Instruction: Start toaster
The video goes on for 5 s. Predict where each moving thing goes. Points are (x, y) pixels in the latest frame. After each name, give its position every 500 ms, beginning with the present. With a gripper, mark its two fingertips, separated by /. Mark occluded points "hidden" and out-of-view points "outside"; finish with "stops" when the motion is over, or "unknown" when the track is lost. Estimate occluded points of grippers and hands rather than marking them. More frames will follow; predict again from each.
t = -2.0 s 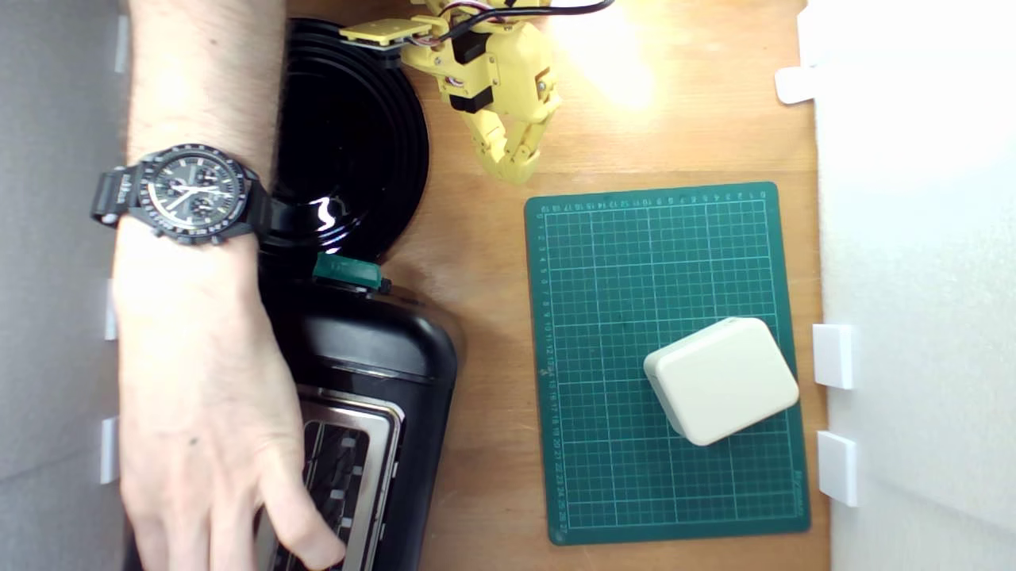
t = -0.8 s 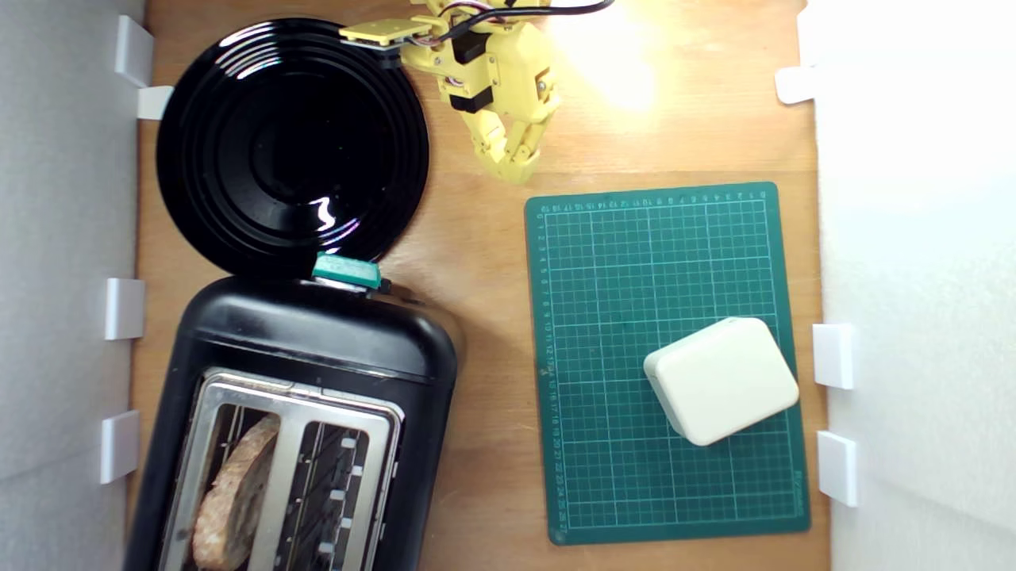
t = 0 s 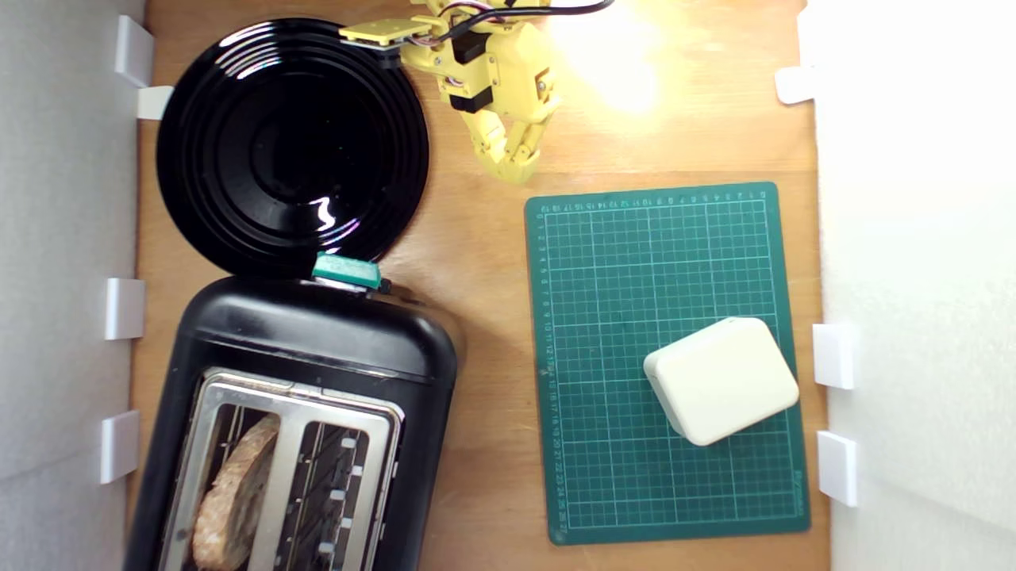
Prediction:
slice of bread: (235, 496) (235, 496) (235, 496) (235, 496) (235, 496) (235, 496) (235, 496) (246, 490) (258, 482) (267, 475) hidden
yellow robot gripper: (506, 178)/(519, 181) (506, 178)/(519, 181) (458, 184)/(471, 188) (409, 191)/(424, 195) (369, 214)/(386, 219) (345, 262)/(362, 266) (341, 278)/(357, 282) (348, 280)/(362, 285) (353, 281)/(368, 285) stops

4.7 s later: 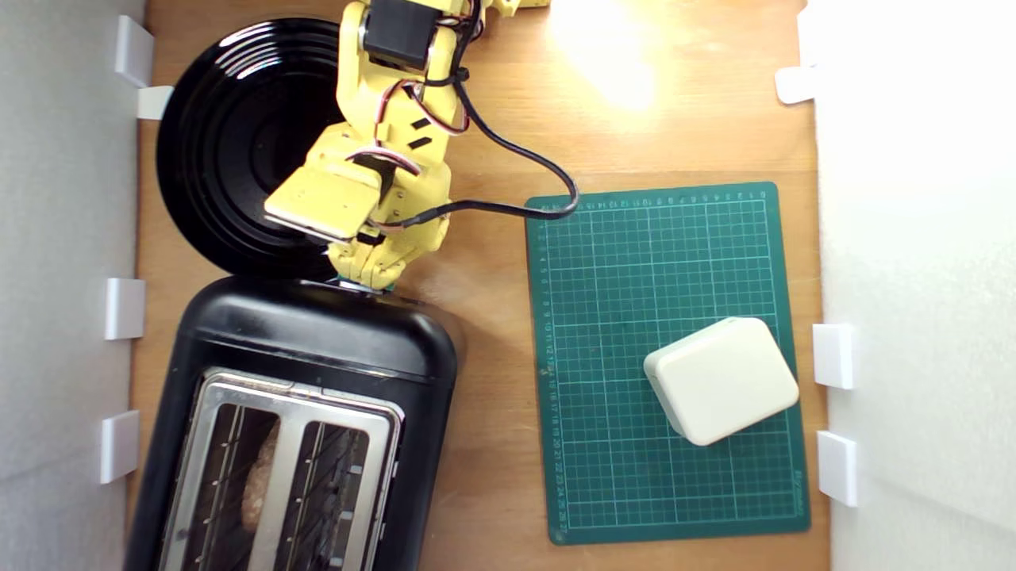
yellow robot gripper: (357, 281)/(370, 285) (358, 282)/(372, 286) (359, 284)/(374, 288) (360, 286)/(375, 289) (360, 286)/(375, 290) (360, 282)/(374, 286) (358, 272)/(373, 277) (356, 264)/(371, 269) (350, 259)/(367, 264) (381, 241)/(398, 246) (437, 216)/(452, 219)

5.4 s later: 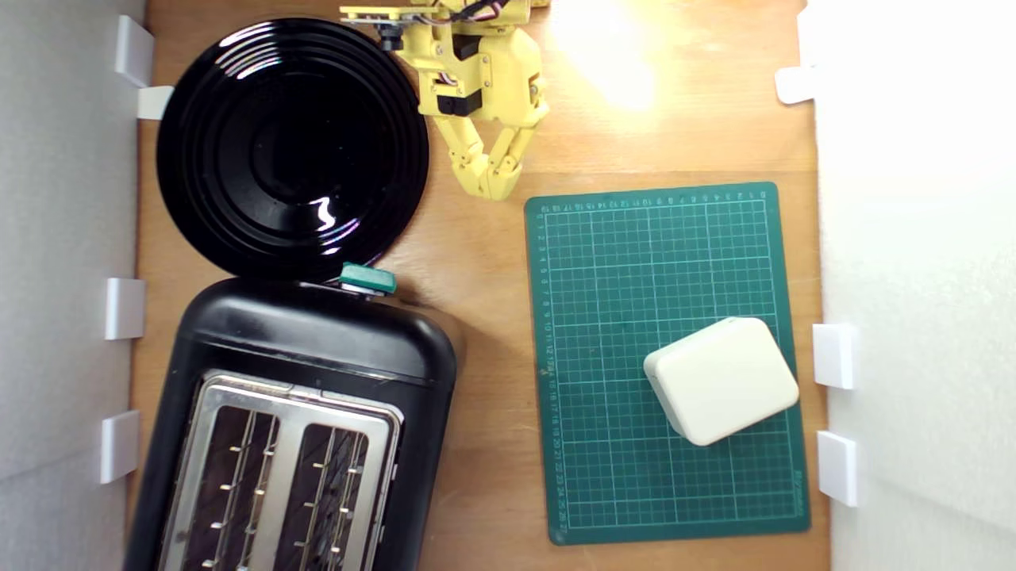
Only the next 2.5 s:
yellow robot gripper: (481, 195)/(495, 198) (482, 190)/(495, 194) (482, 186)/(495, 189) (492, 182)/(504, 185) (507, 179)/(520, 181) (522, 176)/(535, 178)

